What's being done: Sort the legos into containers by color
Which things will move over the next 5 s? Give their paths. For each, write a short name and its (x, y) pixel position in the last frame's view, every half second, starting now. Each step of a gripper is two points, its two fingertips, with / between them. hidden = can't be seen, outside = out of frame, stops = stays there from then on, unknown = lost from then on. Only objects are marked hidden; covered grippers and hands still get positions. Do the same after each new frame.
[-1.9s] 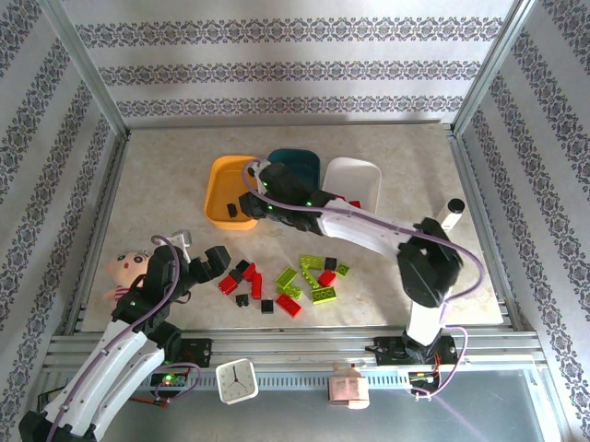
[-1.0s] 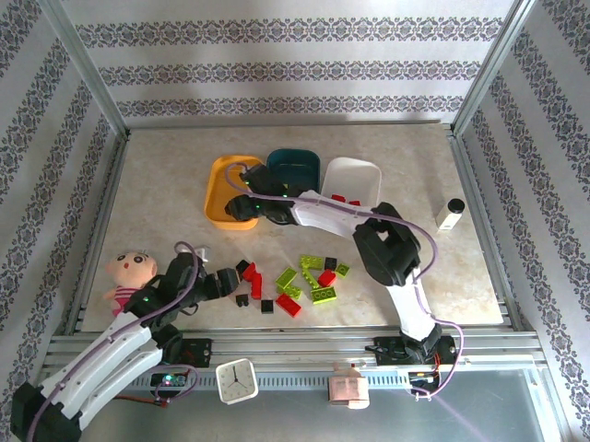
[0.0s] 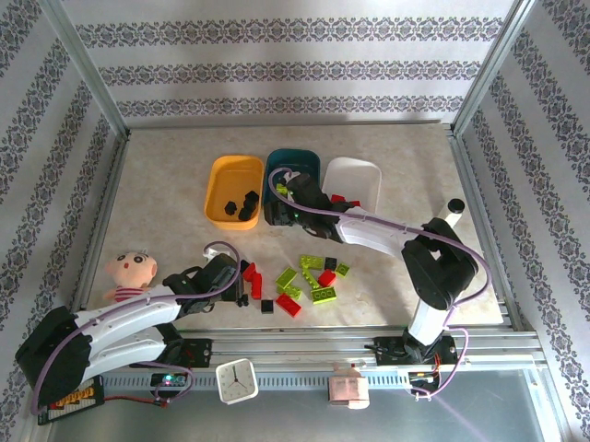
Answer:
robot's left gripper: (224, 283)/(238, 283) (229, 277)/(243, 277) (283, 232)/(296, 235) (343, 192)/(355, 194) (346, 189)/(367, 190) (303, 201)/(325, 202) (235, 240)/(262, 242) (214, 255)/(242, 254) (214, 257)/(241, 256) stops
robot's right gripper: (269, 210)/(288, 207) (285, 208)/(304, 207) (331, 216)/(351, 217) (357, 224)/(379, 226) (359, 232)/(383, 234) (343, 238)/(366, 239) (301, 265)/(320, 258) (297, 280)/(312, 270) (302, 279)/(309, 274) (305, 257)/(307, 256) (296, 189)/(297, 189)

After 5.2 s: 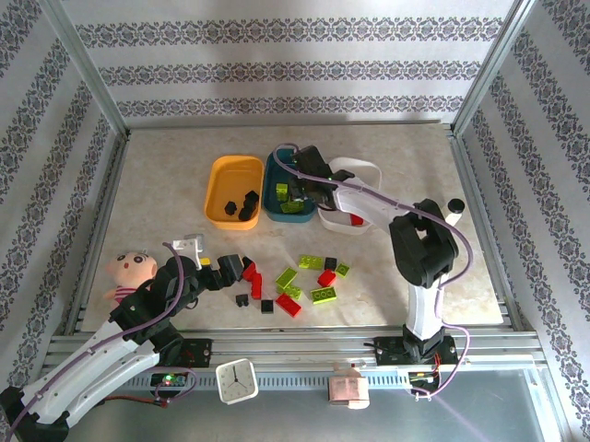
robot's left gripper: (210, 260)/(239, 258) (212, 261)/(239, 259) (222, 278)/(245, 279) (222, 278)/(244, 280) (232, 269)/(248, 271) (232, 271)/(244, 272) (236, 258)/(246, 259) (234, 196)/(243, 195) (235, 191)/(250, 188) (230, 208)/(252, 205) (207, 242)/(234, 236)
robot's right gripper: (296, 186)/(298, 185) (293, 186)/(312, 184) (301, 215)/(320, 212) (305, 215)/(324, 213) (308, 215)/(327, 213) (309, 215)/(328, 213) (310, 215)/(330, 214) (316, 221)/(335, 219) (313, 238)/(334, 234) (297, 260)/(317, 252) (258, 271)/(278, 258)

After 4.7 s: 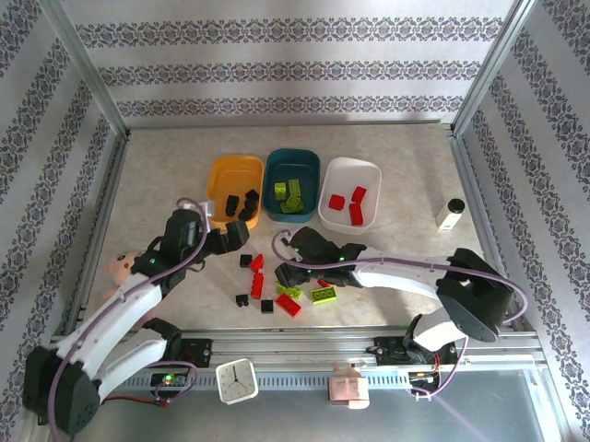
red lego brick: (256, 262) hidden hidden hidden hidden (336, 215) stops
long red lego brick: (256, 285) (257, 285) (258, 285) (260, 285) (261, 285) (261, 285) (266, 277) (275, 262) (284, 248) hidden hidden
robot's left gripper: (218, 233)/(246, 228) (202, 250)/(229, 244) (199, 257)/(227, 248) (199, 256)/(226, 248) (200, 259)/(227, 250) (204, 259)/(230, 251) (240, 275)/(262, 279) (257, 283)/(268, 288) (268, 270)/(273, 272) (315, 208)/(320, 209) (348, 196)/(353, 197)
robot's right gripper: (281, 273)/(300, 262) (251, 272)/(270, 256) (248, 270)/(262, 258) (262, 259)/(272, 251) (320, 200)/(333, 200) (335, 196)/(356, 200) (329, 204)/(352, 207) (331, 211)/(354, 214) (336, 221)/(359, 224) (337, 249)/(360, 250) (349, 256)/(372, 258)

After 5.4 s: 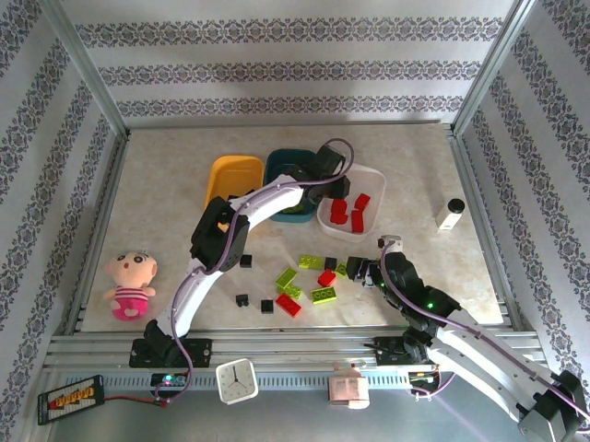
robot's left gripper: (338, 188)/(344, 188) (333, 177)/(350, 179) (300, 193)/(327, 198) (235, 239)/(262, 243) (209, 254)/(238, 254) (207, 256)/(237, 256) (208, 259)/(237, 258) stops
robot's right gripper: (352, 259)/(375, 261) (351, 260)/(375, 262) (331, 264)/(354, 262) (302, 266)/(322, 256) (304, 264)/(318, 253) (299, 260)/(314, 249) (297, 255)/(314, 243) (298, 262)/(315, 250) (302, 262)/(315, 253) (297, 245)/(303, 241) (293, 194)/(301, 192)

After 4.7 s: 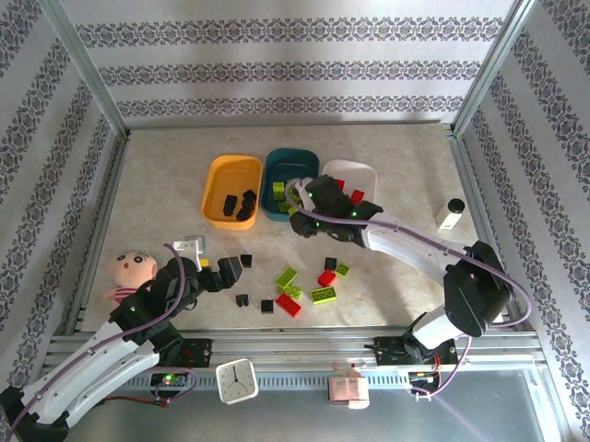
black lego brick: (246, 261) (246, 261) (246, 261) hidden hidden hidden hidden hidden hidden (239, 202) (239, 202)
robot's left gripper: (209, 261)/(238, 260) (210, 261)/(238, 260) (216, 262)/(245, 262) (240, 252)/(261, 256) (243, 256)/(253, 258) (239, 217)/(248, 217) (235, 187)/(244, 185) (232, 190)/(251, 184) (219, 223)/(245, 215) (211, 237)/(237, 230) (211, 243)/(236, 234)
robot's right gripper: (295, 221)/(302, 218) (293, 187)/(300, 185) (291, 182)/(312, 179) (304, 209)/(327, 205) (317, 214)/(340, 211) (320, 219)/(343, 217) (320, 231)/(343, 227) (305, 254)/(326, 246) (281, 280)/(303, 266) (276, 282)/(296, 269) (274, 277)/(282, 272)

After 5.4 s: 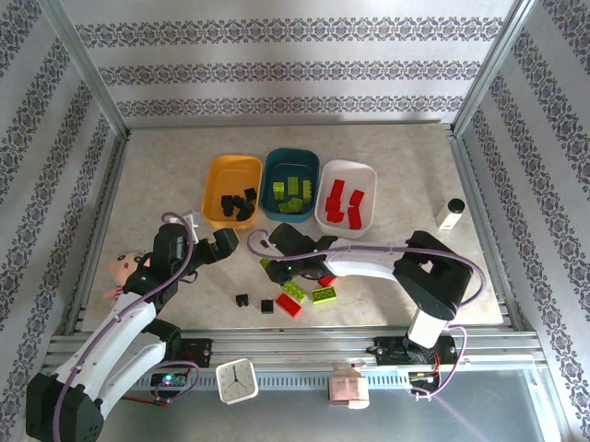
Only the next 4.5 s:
green lego brick: (270, 267) hidden hidden (299, 197) stops
black lego brick: (242, 300) (242, 300) (242, 300) (242, 300) hidden hidden hidden hidden hidden (251, 174)
robot's left gripper: (210, 243)/(235, 235) (211, 243)/(235, 235) (212, 251)/(235, 244) (227, 274)/(247, 273) (232, 293)/(252, 297) (238, 290)/(248, 292) (228, 225)/(238, 224) (236, 189)/(245, 188) (234, 184)/(256, 181) (211, 202)/(240, 197)
robot's right gripper: (272, 272)/(275, 269) (294, 210)/(298, 209) (290, 189)/(305, 188) (292, 209)/(312, 205) (299, 224)/(319, 219) (302, 223)/(323, 218) (313, 229)/(335, 225) (307, 256)/(328, 248) (288, 294)/(306, 279) (260, 317)/(274, 296)

